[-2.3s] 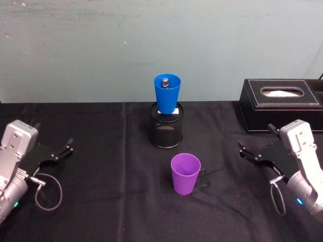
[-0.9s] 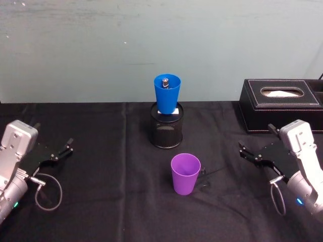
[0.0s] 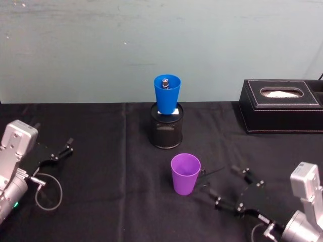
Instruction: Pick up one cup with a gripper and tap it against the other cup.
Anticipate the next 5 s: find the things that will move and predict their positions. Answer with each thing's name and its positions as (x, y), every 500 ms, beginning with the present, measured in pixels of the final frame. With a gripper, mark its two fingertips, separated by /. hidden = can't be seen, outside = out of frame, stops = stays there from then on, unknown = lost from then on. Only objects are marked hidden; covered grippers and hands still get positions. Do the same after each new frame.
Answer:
purple cup: (185, 174) (185, 174) (185, 174) (185, 174) (185, 174) (185, 174) (184, 168) (181, 137) (178, 128) stops
robot's right gripper: (210, 192)/(232, 170) (191, 190)/(211, 166) (181, 183)/(200, 160) (175, 180)/(194, 158) (173, 180)/(192, 158) (175, 177)/(190, 160) (174, 171)/(188, 155) (170, 138)/(185, 121) (166, 127)/(182, 111) stops

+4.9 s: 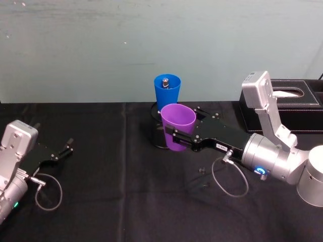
purple cup: (178, 127) (178, 127) (178, 127) (178, 127) (178, 127) (178, 127) (176, 121) (174, 113) (172, 106) (171, 99) (172, 96)
robot's right gripper: (167, 128)/(182, 112) (167, 128)/(182, 112) (167, 128)/(182, 112) (167, 128)/(182, 112) (167, 128)/(182, 112) (167, 128)/(182, 112) (167, 128)/(182, 112) (160, 121)/(175, 107) (161, 104)/(177, 92) (161, 97)/(177, 86) (161, 92)/(177, 82)

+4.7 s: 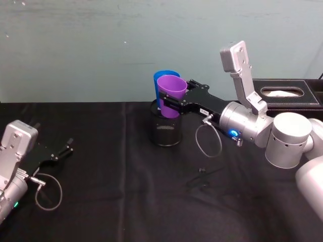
purple cup: (172, 96) (172, 96) (172, 95) (172, 95) (172, 95) (172, 95) (172, 95) (172, 95) (172, 95) (171, 99) (169, 108)
robot's right gripper: (161, 94)/(177, 83) (161, 92)/(177, 82) (161, 93)/(177, 82) (161, 93)/(177, 82) (161, 93)/(177, 82) (161, 93)/(177, 82) (161, 93)/(177, 82) (161, 93)/(177, 82) (161, 93)/(177, 82) (161, 93)/(177, 82) (158, 104)/(174, 92)

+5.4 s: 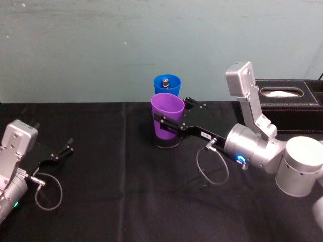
purple cup: (167, 115) (178, 145) (182, 163) (183, 165) (184, 167) (184, 169) stops
robot's right gripper: (156, 117)/(173, 103) (166, 146)/(183, 131) (171, 165)/(188, 150) (173, 165)/(190, 152) (173, 169)/(190, 155) (173, 169)/(190, 155) (170, 172)/(194, 153) (169, 161)/(194, 141) (209, 129)/(239, 119) (223, 135)/(253, 128) (223, 134)/(253, 127)

